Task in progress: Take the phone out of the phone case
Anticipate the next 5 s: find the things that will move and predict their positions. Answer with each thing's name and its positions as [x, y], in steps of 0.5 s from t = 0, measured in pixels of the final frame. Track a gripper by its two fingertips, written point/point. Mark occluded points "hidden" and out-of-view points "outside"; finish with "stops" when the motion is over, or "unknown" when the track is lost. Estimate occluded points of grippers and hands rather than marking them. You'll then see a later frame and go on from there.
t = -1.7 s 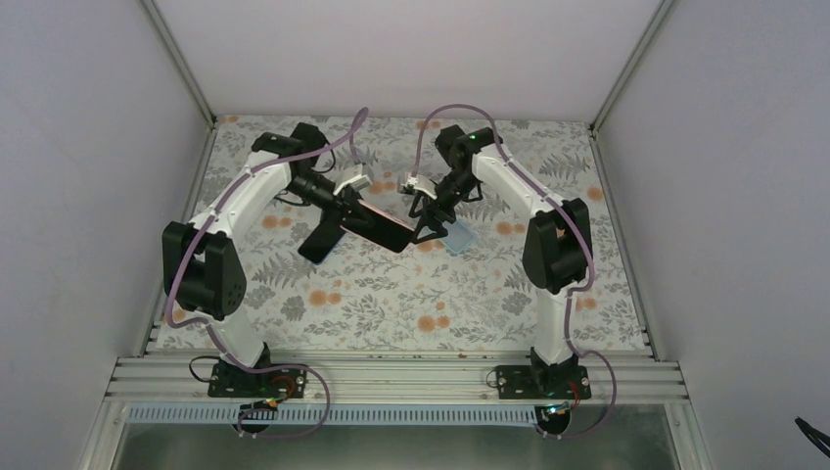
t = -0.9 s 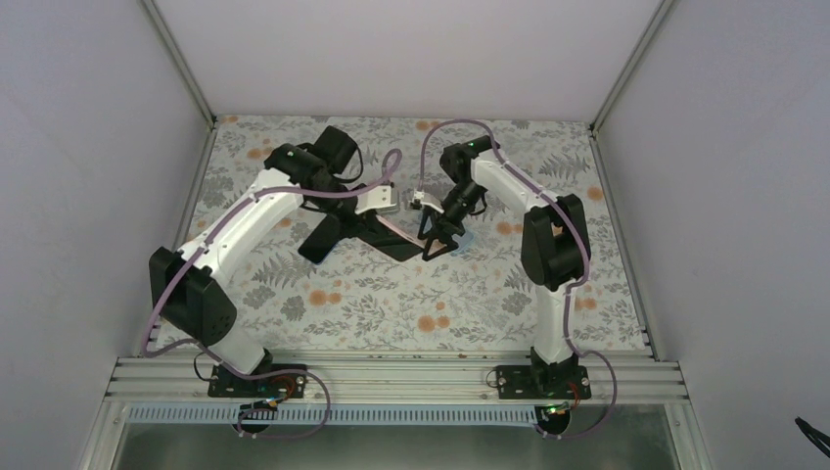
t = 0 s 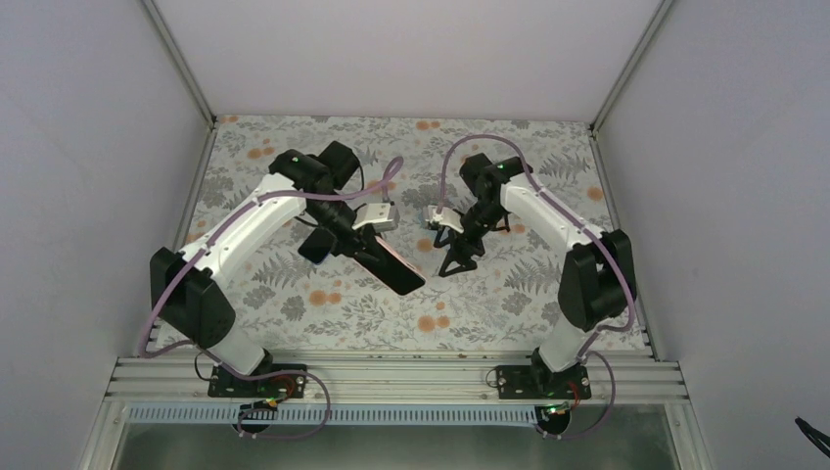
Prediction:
black phone: [388, 265] [389, 264] [390, 263] [390, 261] [390, 257] [388, 253] [379, 236] [371, 224] [368, 220] [365, 218] [363, 216]
pink phone case: [388, 264] [389, 263] [390, 262] [390, 261] [390, 256] [388, 252] [379, 235] [371, 223] [368, 219] stops
robot's left gripper: [386, 258]/[385, 262] [387, 258]/[386, 262] [389, 256]/[389, 259] [389, 254]/[389, 258] [388, 253]/[387, 256] [386, 250]/[386, 254] [378, 226]/[378, 230] [370, 213]/[370, 216] [369, 209]/[369, 213] [364, 210]/[364, 214] [364, 205]/[364, 208]
robot's right gripper: [441, 275]/[437, 247] [432, 282]/[426, 255] [431, 283]/[425, 256] [430, 283]/[425, 258] [428, 272]/[425, 248] [423, 263]/[424, 239] [399, 245]/[404, 216] [386, 236]/[386, 206] [382, 230]/[383, 200] [373, 230]/[372, 197] [373, 223]/[373, 218]

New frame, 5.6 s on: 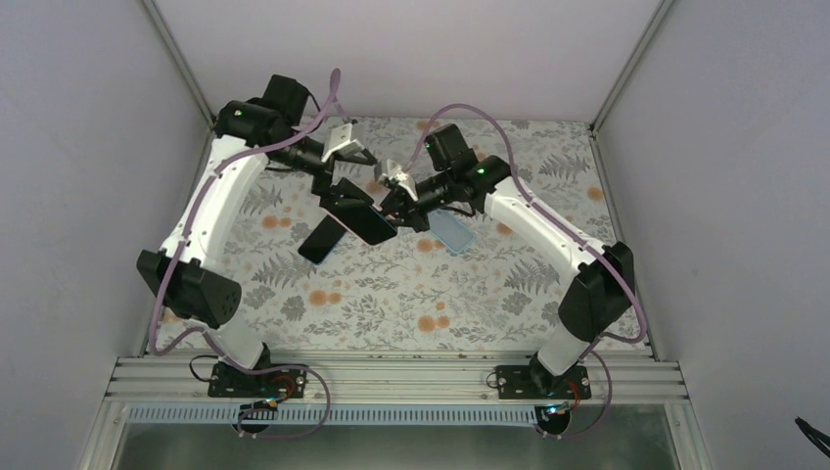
black phone: [359, 213] [382, 139] [393, 97] [397, 88] [399, 83] [403, 79] [400, 82] [387, 105] [313, 164] [266, 217] [268, 233]
pink phone case: [359, 213] [383, 138] [394, 97] [399, 88] [402, 83] [404, 79] [406, 82] [428, 103] [466, 165] [490, 213] [500, 229]
robot's left gripper: [374, 162]/[371, 201] [331, 130]/[354, 179] [377, 106]/[408, 146] [387, 88]/[422, 125] [391, 102]/[413, 119] [402, 106]/[408, 109] [404, 109]/[409, 111] [389, 130]/[391, 131] [316, 185]/[317, 186] [269, 230]/[270, 232] [272, 235]/[273, 237]
robot's right gripper: [373, 221]/[373, 218] [398, 156]/[399, 154] [404, 109]/[406, 107] [406, 107]/[408, 105] [405, 105]/[407, 103] [405, 100]/[407, 99] [405, 103]/[407, 101] [442, 113]/[445, 111] [463, 183]/[465, 181] [503, 230]/[505, 229] [508, 240]/[527, 234]

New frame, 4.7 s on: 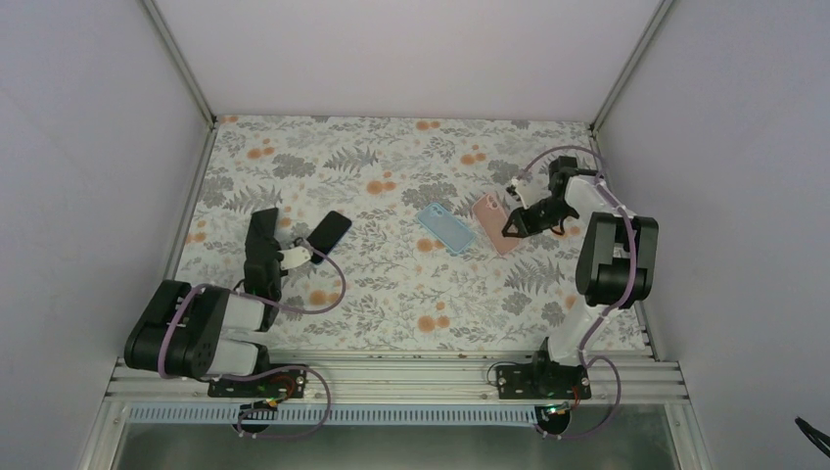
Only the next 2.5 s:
robot's left gripper: [267, 234]/[268, 236] [276, 238]/[279, 248] [282, 222]/[296, 263] [196, 154]/[243, 176] [195, 170]/[243, 182] [199, 174]/[247, 186]
robot's right gripper: [504, 234]/[508, 233] [521, 236]/[552, 223] [579, 157]/[630, 138] [562, 184]/[612, 180] [551, 181]/[599, 181] [539, 179]/[587, 176]

